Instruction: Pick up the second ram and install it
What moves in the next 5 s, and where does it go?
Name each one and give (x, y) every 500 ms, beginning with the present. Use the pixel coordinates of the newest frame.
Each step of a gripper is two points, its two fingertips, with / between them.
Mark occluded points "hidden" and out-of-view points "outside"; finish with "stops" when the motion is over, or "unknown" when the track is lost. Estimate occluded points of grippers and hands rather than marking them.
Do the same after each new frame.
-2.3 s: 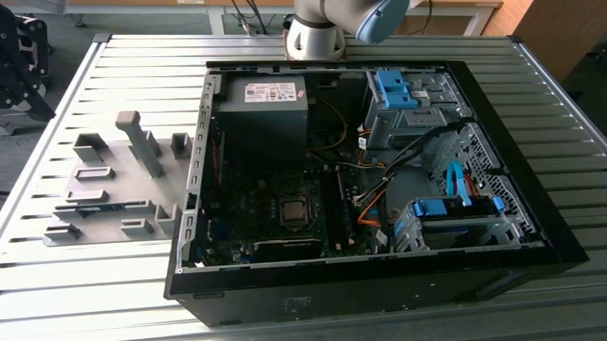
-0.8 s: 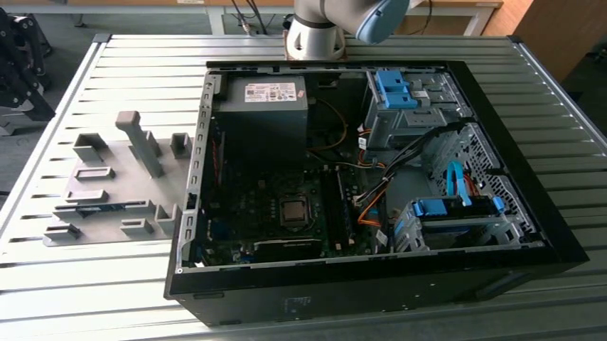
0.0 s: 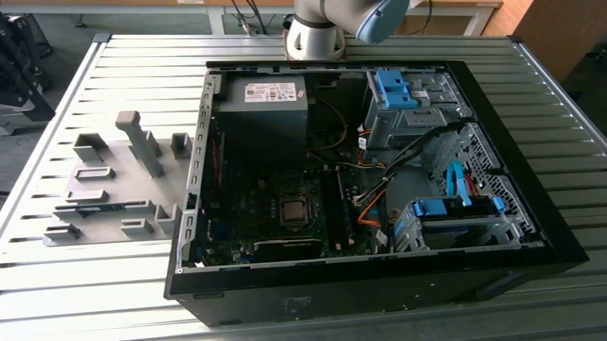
gripper: (48, 122)/(48, 123) (48, 122)/(47, 123) (48, 122)/(47, 123) (48, 122)/(47, 123) (48, 122)/(47, 123) (48, 123)/(48, 123) (51, 127)/(51, 128) (55, 131)/(55, 132) (57, 128)/(53, 136) (62, 128)/(55, 144) (65, 135)/(58, 151)

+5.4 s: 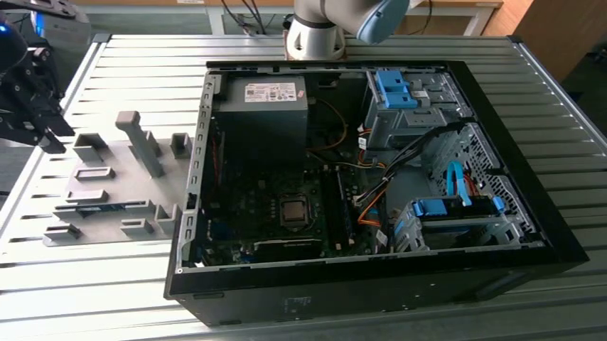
gripper: (69, 139)/(61, 155) (72, 145)/(63, 161) (74, 150)/(66, 166) (78, 153)/(68, 173) (81, 158)/(71, 178) (82, 161)/(73, 181) (84, 163)/(74, 183) (86, 168)/(77, 188) (89, 172)/(80, 192) (91, 176)/(82, 195) (91, 177)/(83, 197)

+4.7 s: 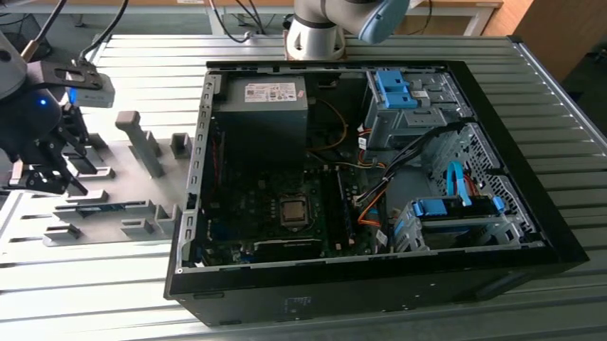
gripper: (91, 176)/(82, 195) (92, 178)/(83, 198) (92, 182)/(84, 201) (93, 185)/(85, 204) (96, 188)/(88, 208) (98, 192)/(91, 211) (99, 193)/(91, 212) (101, 196)/(93, 215) (103, 198)/(96, 217) stops

